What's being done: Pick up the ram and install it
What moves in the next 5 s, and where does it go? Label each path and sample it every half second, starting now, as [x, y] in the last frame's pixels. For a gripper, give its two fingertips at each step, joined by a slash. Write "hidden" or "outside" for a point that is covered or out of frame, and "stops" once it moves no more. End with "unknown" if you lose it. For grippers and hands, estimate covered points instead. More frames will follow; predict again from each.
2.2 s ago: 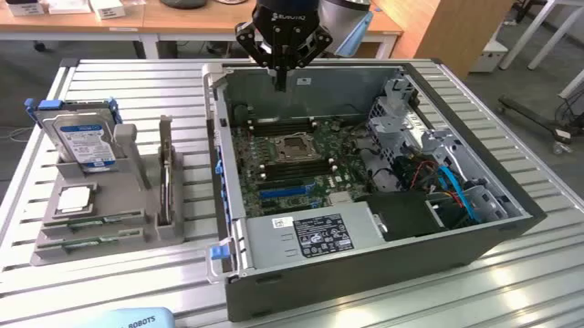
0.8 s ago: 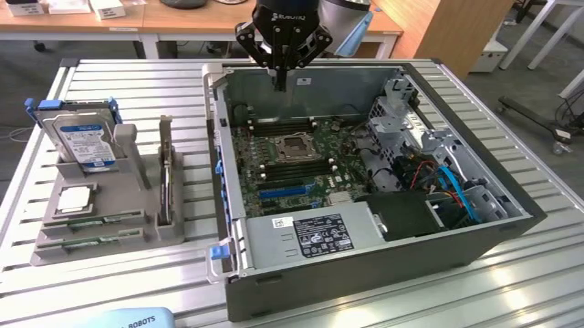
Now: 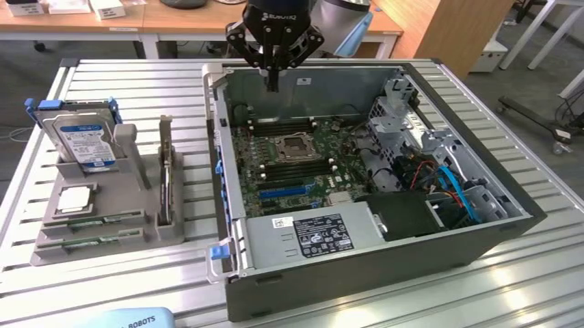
gripper: [272, 87]/[272, 87] [263, 88]/[263, 88] [254, 88]/[254, 88] [245, 88]/[245, 88] [237, 89]/[237, 89] [230, 89]/[230, 89] [222, 90]/[222, 90] [213, 90]/[213, 90] [206, 91]/[206, 91] [197, 91]/[197, 91] [187, 92]/[187, 92]

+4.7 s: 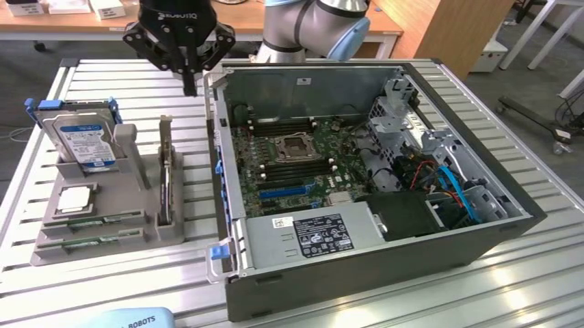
gripper: [193, 91]/[193, 91] [184, 92]/[184, 92] [174, 92]/[174, 92] [167, 93]/[167, 93] [159, 93]/[159, 93] [149, 94]/[148, 94] [138, 94]/[138, 94] [127, 95]/[127, 95] [116, 96]/[116, 96] [105, 96]/[105, 96] [93, 97]/[93, 97]

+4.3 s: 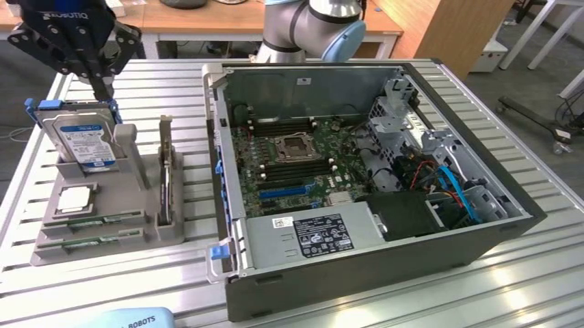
gripper: [109, 96]/[109, 96] [98, 97]/[97, 97] [87, 97]/[87, 97] [82, 98]/[81, 98] [76, 98]/[75, 98] [74, 98]/[74, 98] [74, 98]/[74, 98] [73, 99]/[73, 99] [72, 102]/[72, 102] [72, 104]/[72, 104] [71, 107]/[71, 107]

